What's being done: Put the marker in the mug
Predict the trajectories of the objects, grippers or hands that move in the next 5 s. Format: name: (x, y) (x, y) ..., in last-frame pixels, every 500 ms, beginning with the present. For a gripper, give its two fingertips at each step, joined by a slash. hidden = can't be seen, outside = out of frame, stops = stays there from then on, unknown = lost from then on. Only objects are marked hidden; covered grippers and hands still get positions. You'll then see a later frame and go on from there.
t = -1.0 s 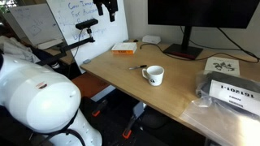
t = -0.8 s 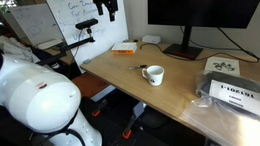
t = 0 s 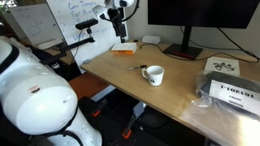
black and grey marker: (138, 67) (138, 67) (138, 67) (138, 67) (138, 66) (149, 61) (158, 53) (164, 52) (163, 60) (161, 67) (160, 73)
gripper: (123, 42)/(118, 36) (136, 61)/(133, 55) (139, 65)/(137, 59) (142, 67)/(141, 63) (143, 65)/(142, 65) (154, 60)/(154, 59) (163, 49)/(163, 49) (167, 47)/(168, 46) (164, 53)/(165, 53) (163, 62)/(164, 62) (155, 58)/(161, 57)

